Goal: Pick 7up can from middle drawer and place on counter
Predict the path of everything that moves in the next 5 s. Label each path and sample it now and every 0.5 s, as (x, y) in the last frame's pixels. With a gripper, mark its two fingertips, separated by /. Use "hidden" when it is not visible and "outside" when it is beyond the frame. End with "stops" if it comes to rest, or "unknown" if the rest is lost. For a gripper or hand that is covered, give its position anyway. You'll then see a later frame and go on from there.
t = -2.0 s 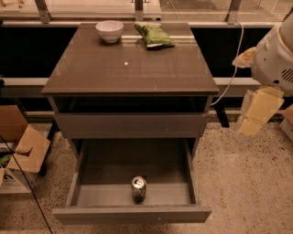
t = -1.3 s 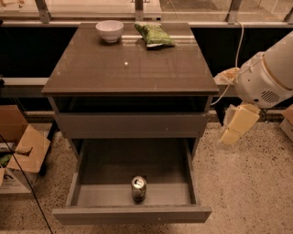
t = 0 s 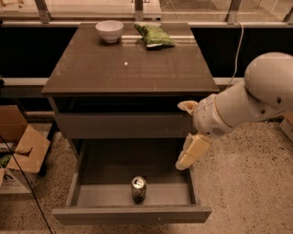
robot gripper with yellow fingers: (179, 106)/(179, 167) (174, 111)/(173, 169) (167, 114)/(165, 170) (155, 120)/(152, 174) (148, 128)/(144, 179) (144, 136)/(138, 184) (142, 144)/(137, 189) (141, 150)/(137, 192) (141, 156)/(137, 197) (141, 159)/(137, 198) (141, 163)/(136, 199)

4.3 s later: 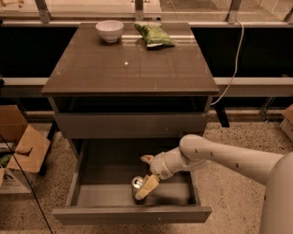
silver-green 7up can: (139, 189) (139, 189) (139, 188) (139, 187) (139, 184) (141, 174) (142, 165) (148, 156) (155, 135) (162, 107) (168, 75)
robot gripper with yellow fingers: (141, 158)/(137, 197) (141, 162)/(136, 198) (138, 170)/(135, 196) (135, 177)/(134, 191) (136, 174)/(135, 189) (137, 163)/(139, 180) (137, 153)/(142, 173) (141, 144)/(149, 166) (148, 122)/(158, 145) (154, 93)/(166, 117) (159, 57)/(171, 85)

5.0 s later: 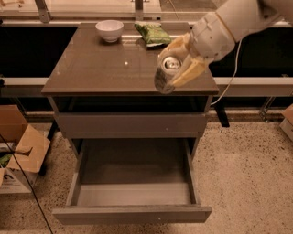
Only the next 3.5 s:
silver-green 7up can: (168, 75) (170, 62) (167, 62) (156, 61) (152, 62) (151, 63) (152, 62) (152, 64)
robot gripper with yellow fingers: (159, 57)/(171, 85) (161, 45)/(173, 73) (157, 47)/(170, 74) (148, 46)/(154, 73) (145, 48)/(148, 73) (144, 50)/(147, 73) (144, 48)/(146, 72) (141, 51)/(143, 74)

